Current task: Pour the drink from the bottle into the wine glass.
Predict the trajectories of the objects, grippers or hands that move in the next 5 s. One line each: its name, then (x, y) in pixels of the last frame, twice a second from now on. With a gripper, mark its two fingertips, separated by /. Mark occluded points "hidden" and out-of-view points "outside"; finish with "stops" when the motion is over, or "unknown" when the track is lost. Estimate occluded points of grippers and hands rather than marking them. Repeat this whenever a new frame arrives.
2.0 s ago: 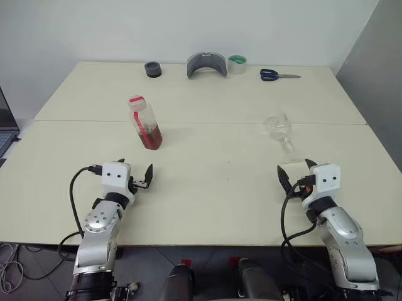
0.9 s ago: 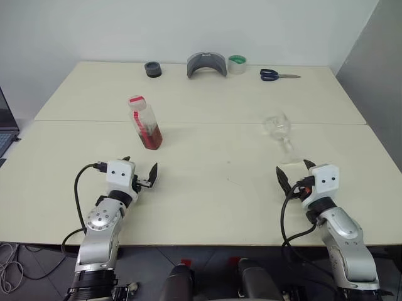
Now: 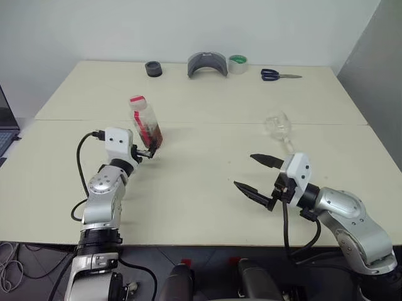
clear bottle of brown drink: (146, 124) (146, 124) (146, 124) (146, 124) (146, 124) (201, 142) (221, 153) (224, 155) (225, 158) (224, 150) (223, 149)
bottle cap with red stripe: (137, 102) (137, 102) (137, 102) (137, 102) (141, 102) (199, 122) (221, 131) (225, 134) (227, 139) (226, 129) (225, 127)
left gripper: (129, 133)/(156, 139) (136, 115)/(164, 120) (135, 113)/(163, 117) (134, 111)/(162, 115) (136, 108)/(156, 111) (199, 127)/(215, 135) (226, 141)/(235, 152) (231, 144)/(239, 155) (236, 147)/(242, 159) (233, 138)/(241, 149) (233, 136)/(240, 147)
right gripper: (234, 181)/(250, 156) (227, 172)/(244, 144) (227, 171)/(243, 143) (227, 171)/(242, 142) (227, 169)/(242, 141) (236, 159)/(252, 131) (214, 138)/(231, 117) (213, 139)/(223, 124) (218, 146)/(225, 128) (215, 133)/(240, 116) (212, 127)/(230, 116)

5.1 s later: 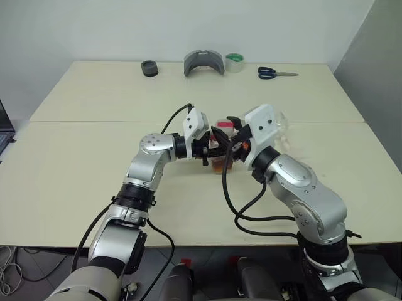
left gripper: (232, 136)/(240, 147) (233, 140)/(240, 152) (231, 137)/(238, 149) (230, 135)/(237, 146) (230, 135)/(237, 147) (230, 139)/(236, 151) (230, 137)/(236, 149) (230, 138)/(236, 149) (229, 139)/(235, 151) (229, 141)/(234, 152) (228, 142)/(233, 154)
right gripper: (211, 126)/(227, 117) (214, 137)/(225, 120) (221, 135)/(241, 112) (210, 125)/(236, 110) (210, 127)/(223, 116) (207, 140)/(218, 118) (205, 136)/(224, 112) (212, 132)/(232, 109) (217, 135)/(235, 112) (214, 135)/(232, 112) (210, 135)/(229, 112)

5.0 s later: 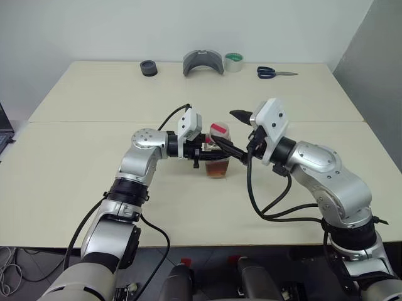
clear bottle of brown drink: (217, 153) (217, 153) (217, 153) (217, 153) (217, 153) (219, 153) (218, 154) (219, 154) (221, 153) (217, 149) (209, 143)
bottle cap with red stripe: (219, 131) (218, 132) (218, 132) (218, 132) (218, 132) (220, 132) (219, 132) (216, 127) (275, 121) (319, 167) (323, 169)
left gripper: (228, 142)/(233, 154) (227, 142)/(232, 154) (227, 142)/(232, 154) (227, 142)/(232, 154) (227, 142)/(233, 154) (229, 143)/(234, 155) (229, 143)/(234, 155) (229, 144)/(235, 156) (230, 143)/(237, 154) (226, 138)/(233, 149) (216, 131)/(225, 141)
right gripper: (210, 135)/(229, 112) (214, 137)/(233, 114) (216, 138)/(235, 115) (214, 140)/(233, 117) (209, 143)/(227, 120) (206, 144)/(222, 122) (208, 135)/(217, 122) (205, 130)/(214, 116) (263, 122)/(276, 111) (303, 168)/(324, 158) (302, 174)/(329, 159)

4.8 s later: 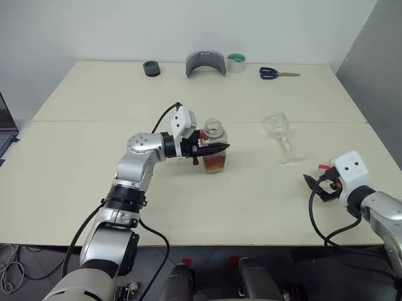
clear bottle of brown drink: (214, 146) (202, 138) (197, 135) (163, 120) (127, 125) (118, 129) stops
bottle cap with red stripe: (325, 170) (320, 167) hidden hidden hidden hidden hidden hidden hidden hidden (317, 176)
left gripper: (222, 135)/(230, 145) (207, 125)/(217, 135) (201, 122)/(212, 131) (160, 107)/(175, 112) (118, 110)/(136, 113) (107, 120)/(133, 122) (105, 127)/(135, 129) (106, 137)/(135, 140) (119, 159)/(145, 165) (157, 155)/(177, 170) (195, 151)/(209, 174)
right gripper: (303, 174)/(332, 160) (299, 174)/(325, 157) (293, 170)/(320, 159) (257, 160)/(280, 138) (205, 157)/(222, 132) (188, 157)/(204, 131) (184, 158)/(201, 132) (194, 157)/(211, 131) (229, 146)/(248, 126) (249, 144)/(262, 127) (269, 141)/(276, 129)

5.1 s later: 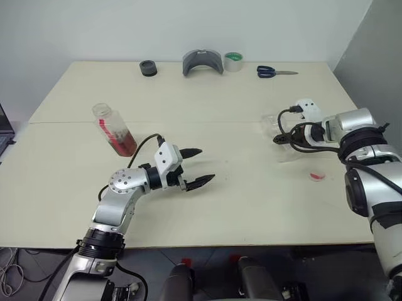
bottle cap with red stripe: (317, 176) (315, 175) (314, 174) hidden (310, 174) (309, 174) (309, 174) (308, 174) (310, 175) (313, 176) (315, 177)
clear wine glass: (279, 134) (273, 115) (266, 92) (260, 109) (262, 127) (250, 130) (233, 128) (216, 127) (218, 128) (220, 128) (222, 129)
left gripper: (202, 150)/(215, 175) (202, 150)/(215, 173) (202, 150)/(215, 171) (194, 143)/(207, 163) (188, 143)/(202, 163) (180, 143)/(197, 162) (172, 142)/(191, 160) (164, 141)/(185, 159) (147, 145)/(171, 158) (124, 154)/(151, 161) (104, 157)/(133, 160)
right gripper: (273, 140)/(279, 129) (270, 126)/(275, 120) (263, 109)/(269, 104) (254, 123)/(260, 119) (252, 139)/(259, 136) (238, 143)/(249, 138) (220, 145)/(236, 138) (202, 147)/(223, 138) (202, 163)/(222, 146) (204, 181)/(219, 158) (203, 195)/(215, 167)

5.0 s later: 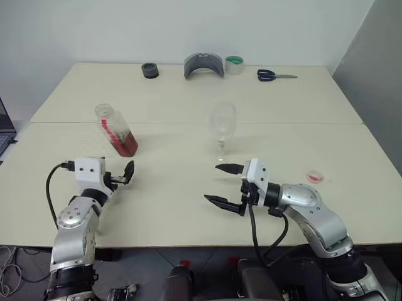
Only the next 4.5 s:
clear bottle of brown drink: (117, 130) (117, 130) (118, 130) (119, 130) (145, 116) (185, 92) (192, 94) (198, 94) (205, 88) (207, 84)
left gripper: (104, 157)/(133, 160) (104, 144)/(132, 147) (109, 137)/(135, 141) (112, 130)/(136, 134) (139, 115)/(156, 120) (178, 88)/(195, 97) (190, 85)/(200, 98) (200, 80)/(203, 97) (203, 74)/(205, 92) (205, 70)/(206, 88)
right gripper: (203, 195)/(215, 167) (201, 196)/(212, 166) (201, 192)/(212, 163) (200, 187)/(212, 159) (214, 168)/(230, 144) (237, 138)/(260, 120) (237, 139)/(259, 120) (236, 141)/(257, 122) stops

